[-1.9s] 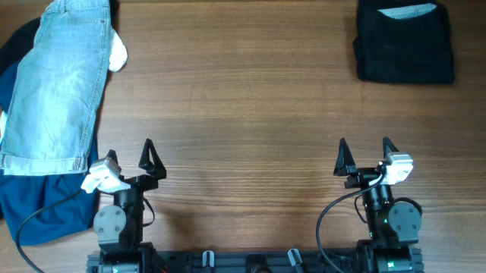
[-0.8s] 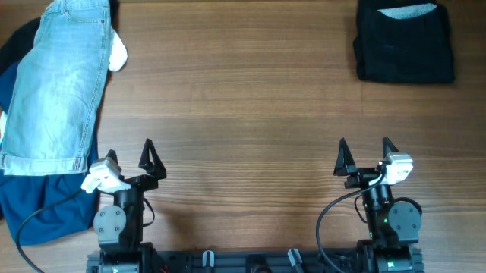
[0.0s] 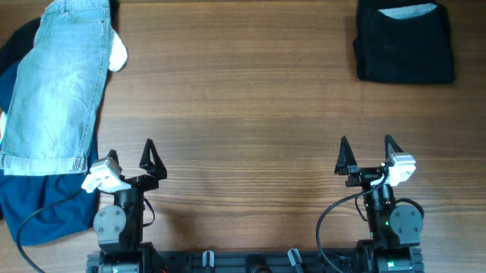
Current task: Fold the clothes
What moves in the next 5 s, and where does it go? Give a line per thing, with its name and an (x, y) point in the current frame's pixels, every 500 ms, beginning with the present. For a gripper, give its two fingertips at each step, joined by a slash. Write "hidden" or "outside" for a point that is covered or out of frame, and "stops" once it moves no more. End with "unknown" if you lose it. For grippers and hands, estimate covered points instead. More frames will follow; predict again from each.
light blue denim shorts: (58, 89) (58, 89) (58, 89) (58, 89) (58, 89) (58, 89) (58, 89) (58, 89) (58, 89) (58, 89) (129, 70)
robot's left gripper: (115, 150)/(148, 140) (115, 150)/(148, 140) (111, 146)/(146, 137) (107, 140)/(141, 128) (114, 95)/(148, 77) (123, 101)/(156, 83) (100, 32)/(135, 16) (77, 43)/(107, 31) (87, 45)/(113, 38) (98, 41)/(98, 41) (148, 13)/(148, 13)
robot's right gripper: (346, 138)/(386, 135) (348, 136)/(389, 132) (351, 134)/(393, 130) (350, 115)/(395, 106) (311, 56)/(346, 42) (303, 61)/(334, 46) (304, 61)/(334, 47) (310, 62)/(336, 53) (312, 61)/(338, 53) (313, 58)/(339, 50) (319, 54)/(343, 47)

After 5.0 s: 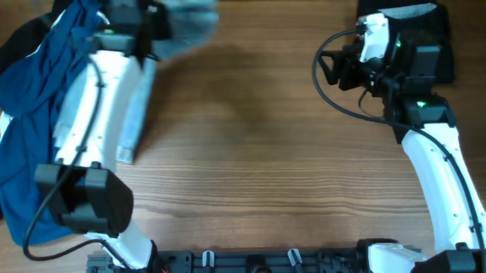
light blue denim shorts: (129, 70) (213, 99) (227, 93) (232, 82) (234, 76) (232, 75) (226, 72) (258, 61) (270, 120) (266, 120) (255, 111)
robot's left gripper: (148, 13)/(148, 13) (247, 48)/(248, 48) (251, 47)/(251, 47) (250, 23)/(250, 23) (241, 12)/(241, 12) (235, 15)/(235, 15) (220, 13)/(220, 13) outside (149, 85)/(149, 85) (187, 78)/(187, 78) (164, 38)/(191, 25)
robot's right gripper: (319, 54)/(343, 47) (342, 69)/(365, 67) (313, 83)/(333, 74) (306, 84)/(324, 77) (298, 81)/(316, 71) (292, 79)/(314, 65) (294, 53)/(294, 53) (353, 46)/(353, 46) (410, 96)/(410, 95) (345, 46)/(346, 46) (290, 29)/(312, 23)

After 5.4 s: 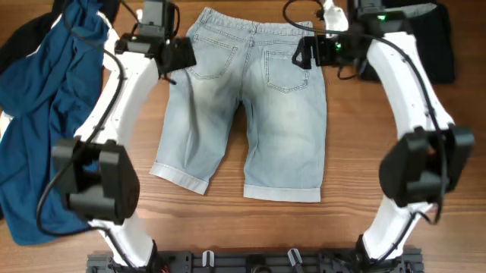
light blue denim shorts: (247, 105) (244, 105) (241, 105) (241, 105) (241, 105) (241, 106) (271, 110) (291, 112) (291, 112) (281, 103) (262, 95)
robot's left gripper: (149, 62)/(186, 54) (185, 138)/(186, 138) (173, 123)/(173, 123) (229, 118)/(239, 117) (293, 149)/(309, 158) (251, 116)/(268, 118) (200, 101)/(215, 97) (166, 110)/(180, 105) (165, 128)/(178, 123) (152, 84)/(152, 83) (136, 43)/(137, 43)
robot's right gripper: (294, 60)/(326, 57) (296, 68)/(328, 66) (298, 67)/(331, 65) (303, 34)/(331, 30) (304, 36)/(328, 34) (307, 47)/(314, 47) (363, 59)/(363, 59) (349, 45)/(384, 52) (340, 42)/(376, 45) (334, 39)/(370, 41) (328, 38)/(364, 40)

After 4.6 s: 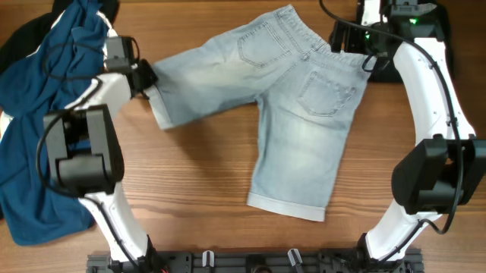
light blue denim shorts: (278, 101) (257, 94) (255, 94) (254, 94) (254, 94) (253, 94) (249, 92) (246, 90) (244, 87) (240, 84) (235, 81)
robot's left gripper: (145, 77)/(145, 76) (126, 51)/(137, 45) (180, 81)/(218, 78) (274, 162)/(305, 184) (277, 192)/(301, 212) (285, 199)/(288, 201) (261, 167)/(261, 167) (246, 149)/(246, 149) (234, 142)/(234, 142) (218, 139)/(219, 139) (213, 135)/(213, 135)
robot's right gripper: (330, 38)/(366, 40) (328, 37)/(364, 38) (358, 21)/(395, 29) (390, 21)/(424, 36) (389, 22)/(423, 37) (388, 23)/(422, 38) (385, 30)/(418, 45) (380, 36)/(412, 51) (373, 51)/(403, 67) (338, 80)/(361, 91) (333, 81)/(350, 90)

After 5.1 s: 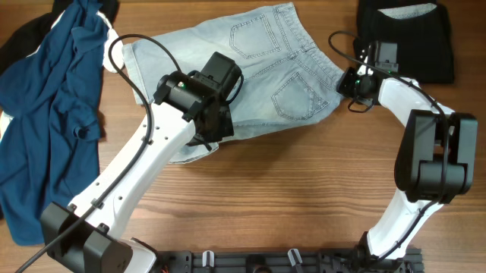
light blue denim shorts: (234, 80) (277, 89) (264, 86) (262, 79) (260, 76) (260, 76) (254, 77) stops
robot's left gripper: (212, 134)/(213, 134) (195, 133)/(195, 133) (180, 89)/(181, 89) (188, 46)/(188, 46) (154, 51)/(186, 37) (139, 61)/(172, 49) (139, 65)/(174, 56) (155, 75)/(188, 69) (165, 74)/(181, 72) (177, 69)/(177, 69) (178, 69)/(178, 69)
robot's right gripper: (340, 85)/(347, 89) (390, 109)/(390, 109) (382, 79)/(382, 79) (351, 67)/(351, 67) (329, 43)/(358, 53) (292, 67)/(314, 67) (262, 86)/(284, 81) (329, 58)/(358, 61) (326, 84)/(344, 86) (324, 79)/(344, 84) (332, 81)/(357, 85)

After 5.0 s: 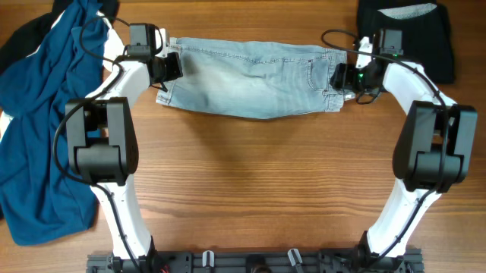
light blue denim shorts: (254, 78) (256, 79) (258, 81) (252, 79) (242, 79) (233, 83) (227, 86) (227, 86) (249, 84) (279, 79) (286, 78)
robot's left gripper: (178, 69)/(178, 69) (178, 69)/(178, 69) (178, 71)/(178, 71) (207, 78)/(207, 78) (210, 82)/(210, 82) (166, 71)/(197, 59) (118, 77)/(145, 56) (128, 75)/(158, 58) (130, 75)/(160, 58) (127, 73)/(157, 56) (105, 83)/(135, 63)
robot's right gripper: (332, 81)/(357, 85) (327, 78)/(350, 83) (341, 88)/(342, 88) (348, 56)/(350, 56) (241, 62)/(243, 62) (236, 59)/(238, 59) (206, 75)/(232, 69) (244, 97)/(257, 90) (279, 80)/(295, 75) (243, 64)/(272, 46) (232, 93)/(260, 77)

